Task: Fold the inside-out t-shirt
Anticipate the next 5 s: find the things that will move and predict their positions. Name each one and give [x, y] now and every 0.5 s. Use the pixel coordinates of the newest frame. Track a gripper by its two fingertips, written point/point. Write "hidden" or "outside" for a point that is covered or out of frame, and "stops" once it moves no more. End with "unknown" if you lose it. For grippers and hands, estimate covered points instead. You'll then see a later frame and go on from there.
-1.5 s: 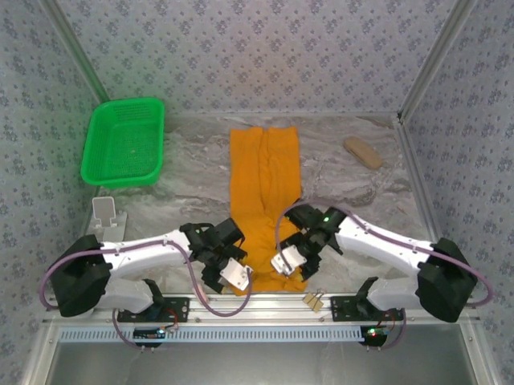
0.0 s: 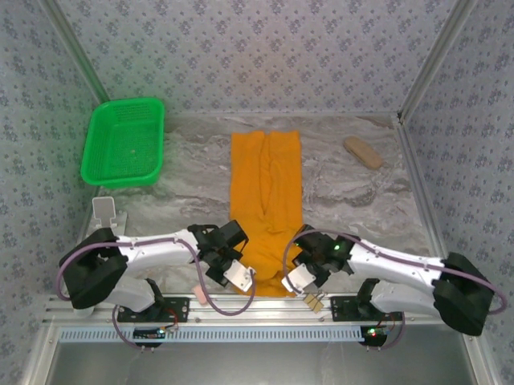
orange t-shirt: [267, 215] [264, 228] [262, 228] [261, 222] [263, 213] stops
robot's left gripper: [237, 278]/[237, 278] [235, 279]/[235, 279] [237, 224]/[237, 224] [227, 195]/[227, 195] [210, 190]/[218, 189] [210, 183]/[222, 180] [212, 193]/[223, 190] [214, 193]/[225, 189] [229, 184]/[229, 184] [224, 187]/[234, 184] [222, 182]/[234, 178]
robot's right gripper: [299, 275]/[299, 275] [307, 273]/[307, 272] [298, 225]/[298, 225] [297, 193]/[298, 193] [288, 176]/[297, 176] [291, 172]/[303, 171] [280, 164]/[292, 164] [274, 169]/[284, 169] [276, 172]/[276, 172] [284, 164]/[292, 165] [282, 170]/[292, 171]

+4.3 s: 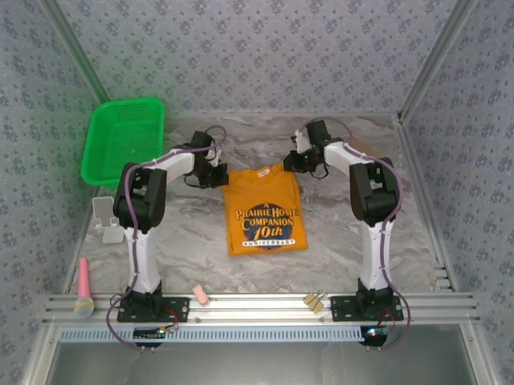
orange t-shirt: [263, 210] [264, 211] [265, 211] [265, 207] [266, 203] [271, 207] [275, 201] [271, 192] [275, 192] [275, 193] [275, 197]
robot's left gripper: [227, 185]/[227, 185] [221, 183]/[234, 179] [233, 180]/[233, 180] [231, 150]/[231, 150] [229, 160]/[229, 160] [248, 226]/[248, 226] [242, 200]/[242, 200] [239, 179]/[239, 179] [230, 179]/[236, 179] [259, 188]/[262, 188] [253, 203]/[256, 203]
robot's right gripper: [284, 168]/[286, 169] [283, 164]/[293, 165] [283, 173]/[285, 173] [279, 151]/[280, 151] [285, 144]/[285, 144] [300, 214]/[300, 214] [304, 187]/[304, 187] [302, 183]/[302, 183] [309, 176]/[317, 178] [283, 182]/[290, 183] [287, 196]/[294, 196]

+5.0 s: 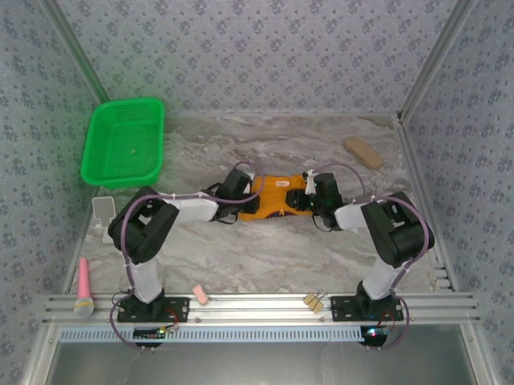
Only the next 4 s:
orange t-shirt: [275, 197] [273, 199] [273, 199] [266, 181] [259, 159] [256, 148] stops
robot's left gripper: [253, 203]/[256, 203] [236, 177]/[246, 179] [230, 196]/[244, 194] [247, 190]/[248, 190] [233, 147]/[233, 147] [219, 140]/[230, 138] [172, 111]/[202, 112] [156, 213]/[185, 217] [152, 186]/[178, 186]
robot's right gripper: [287, 196]/[294, 196] [298, 171]/[313, 171] [302, 184]/[316, 187] [295, 185]/[300, 187] [285, 147]/[285, 147] [282, 137]/[293, 142] [307, 127]/[333, 130] [345, 203]/[374, 206] [339, 189]/[366, 189]

